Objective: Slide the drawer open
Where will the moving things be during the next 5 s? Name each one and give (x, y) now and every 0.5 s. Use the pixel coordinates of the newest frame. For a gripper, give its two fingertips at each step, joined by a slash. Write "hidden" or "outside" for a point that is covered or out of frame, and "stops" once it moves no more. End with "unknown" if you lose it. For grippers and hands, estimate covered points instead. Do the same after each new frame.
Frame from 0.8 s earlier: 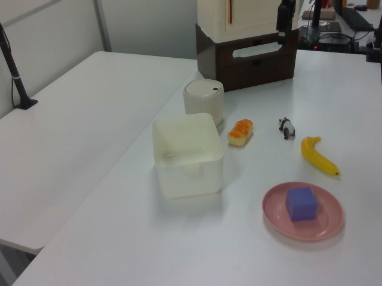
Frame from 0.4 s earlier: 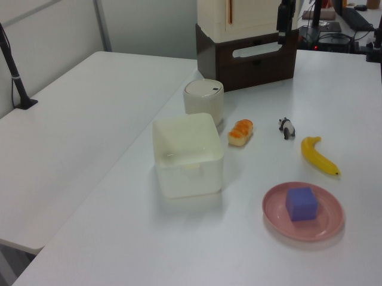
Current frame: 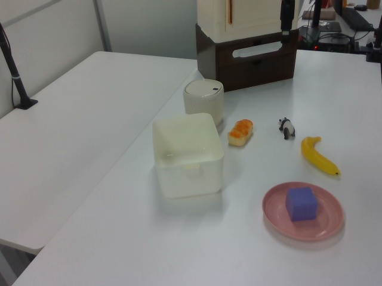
gripper: (286, 29)/(284, 41) (280, 32)/(288, 43) (262, 42)/(271, 53) (254, 44)/(262, 58) (253, 43)/(259, 56) (255, 49)/(261, 59) (261, 47)/(265, 56) (260, 50)/(263, 55) (260, 51)/(261, 53) (260, 52)/(262, 54) (265, 57)/(266, 59)

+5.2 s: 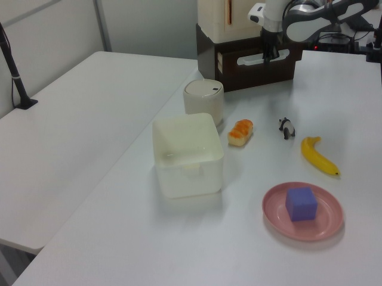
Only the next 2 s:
gripper: (265, 59)/(266, 61) (266, 64)/(268, 67) (264, 59)/(270, 73) (263, 61)/(263, 77) (287, 41)/(280, 52)

